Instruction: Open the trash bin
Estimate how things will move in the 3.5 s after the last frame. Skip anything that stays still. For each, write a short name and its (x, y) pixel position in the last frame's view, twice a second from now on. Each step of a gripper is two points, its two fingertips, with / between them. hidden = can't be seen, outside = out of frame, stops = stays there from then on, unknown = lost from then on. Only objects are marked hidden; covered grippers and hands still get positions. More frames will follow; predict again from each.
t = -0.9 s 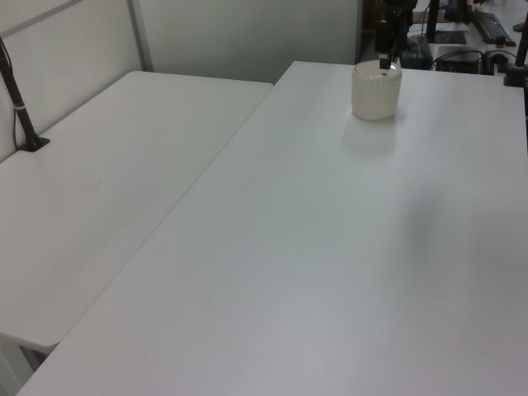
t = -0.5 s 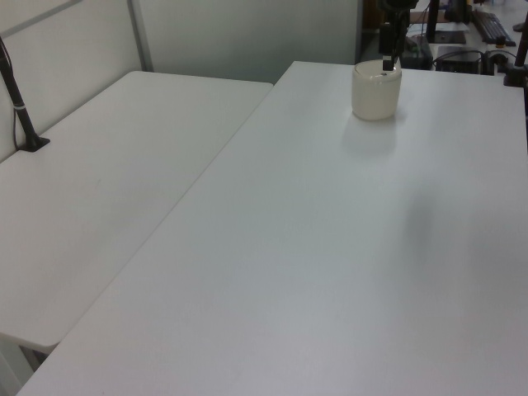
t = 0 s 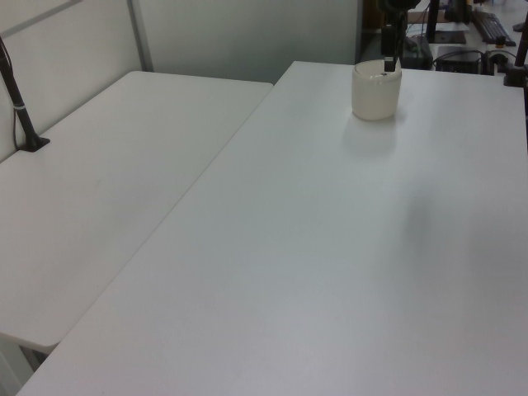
cream trash bin lid: (377, 68) (377, 68) (377, 68) (377, 68) (377, 67) (376, 59) (373, 52) (372, 49)
gripper: (398, 54)/(390, 71) (394, 66)/(394, 67) (384, 61)/(384, 62) (379, 67)/(378, 68) (379, 71)/(378, 72) (379, 72)/(378, 73) (366, 54)/(365, 55) (367, 63)/(365, 65)

